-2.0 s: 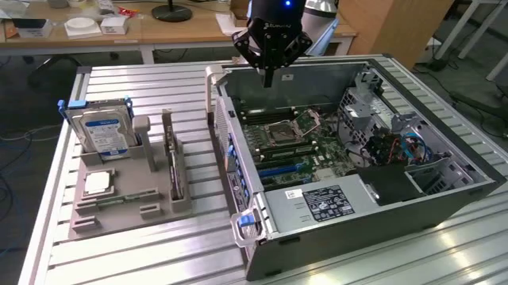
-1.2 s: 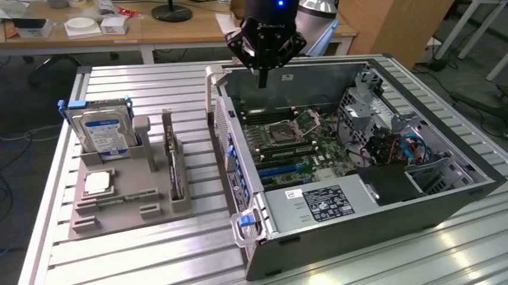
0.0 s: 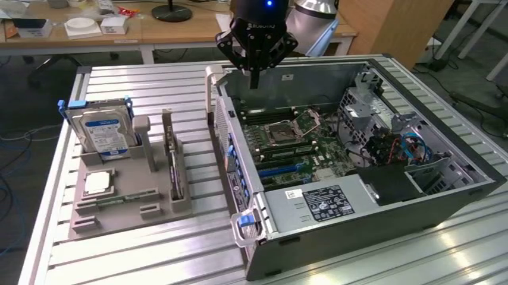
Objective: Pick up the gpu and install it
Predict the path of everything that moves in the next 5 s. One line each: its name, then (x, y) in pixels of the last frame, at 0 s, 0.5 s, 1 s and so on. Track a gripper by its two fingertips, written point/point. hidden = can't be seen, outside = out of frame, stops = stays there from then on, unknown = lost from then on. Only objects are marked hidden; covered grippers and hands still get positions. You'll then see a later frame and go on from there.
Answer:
gripper: (252, 87)/(252, 87) (249, 87)/(248, 87) (246, 88)/(246, 88) (242, 88)/(242, 88) (238, 89)/(237, 89) (234, 89)/(234, 89) (230, 90)/(230, 90) (226, 90)/(226, 90) (222, 91)/(222, 91) (219, 92)/(219, 92) (216, 92)/(215, 92)

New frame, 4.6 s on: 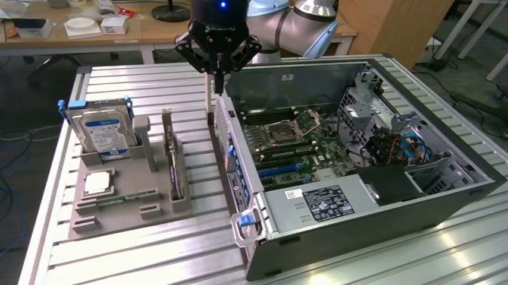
gripper: (218, 92)/(218, 92) (215, 92)/(215, 92) (212, 93)/(211, 93) (208, 93)/(208, 93) (204, 94)/(204, 94) (199, 94)/(199, 94) (196, 95)/(196, 95) (192, 95)/(192, 95) (188, 96)/(188, 96) (182, 97)/(182, 97) (176, 98)/(176, 98)

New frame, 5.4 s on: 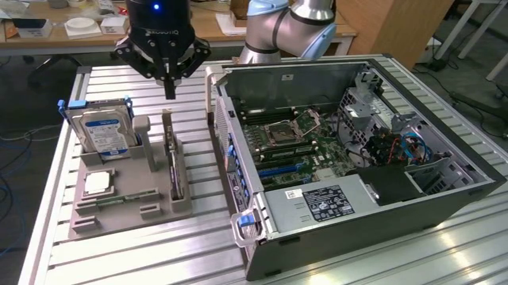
gripper: (172, 98)/(172, 98) (166, 99)/(166, 99) (161, 100)/(161, 100) (158, 100)/(158, 100) (158, 100)/(158, 100) (163, 100)/(153, 101) (168, 100)/(148, 101) (175, 98)/(140, 99) (179, 97)/(136, 98) (179, 96)/(134, 100) (180, 102)/(135, 107)

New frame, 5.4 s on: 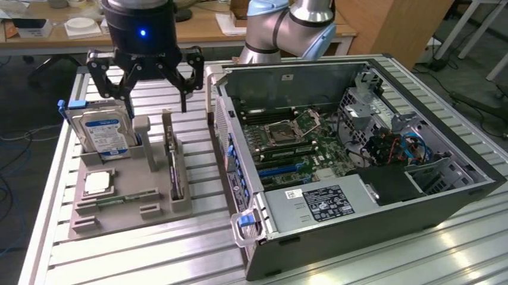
gripper: (182, 112)/(136, 117) (183, 118)/(138, 123) (181, 123)/(142, 128) (180, 127)/(145, 132) (181, 131)/(146, 135) (181, 134)/(147, 139) (182, 138)/(148, 143) (182, 141)/(149, 146) (183, 145)/(150, 150) (183, 148)/(151, 153) (184, 151)/(152, 156)

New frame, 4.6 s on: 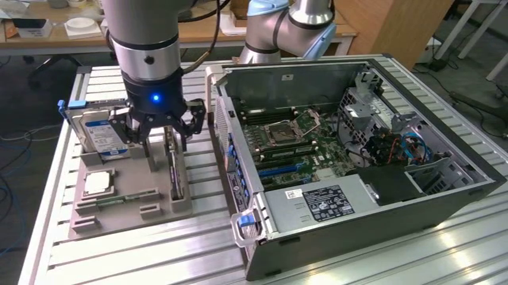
gripper: (183, 148)/(151, 153) (184, 152)/(152, 157) (184, 155)/(153, 160) (185, 158)/(154, 164) (185, 162)/(155, 167) (186, 164)/(156, 168) (186, 165)/(156, 169) (186, 160)/(156, 164) (186, 163)/(157, 166) stops

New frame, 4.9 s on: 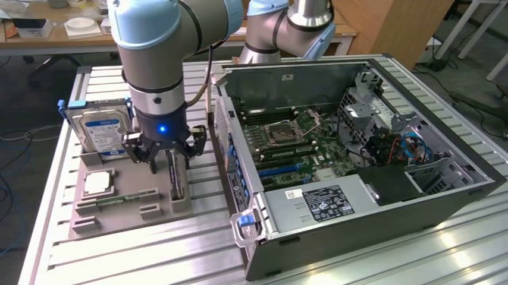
gripper: (187, 165)/(158, 169) (187, 165)/(158, 169) (185, 166)/(160, 169) (181, 167)/(164, 169) (183, 167)/(165, 169) (183, 167)/(165, 169) (183, 167)/(165, 169) (181, 167)/(168, 169) stops

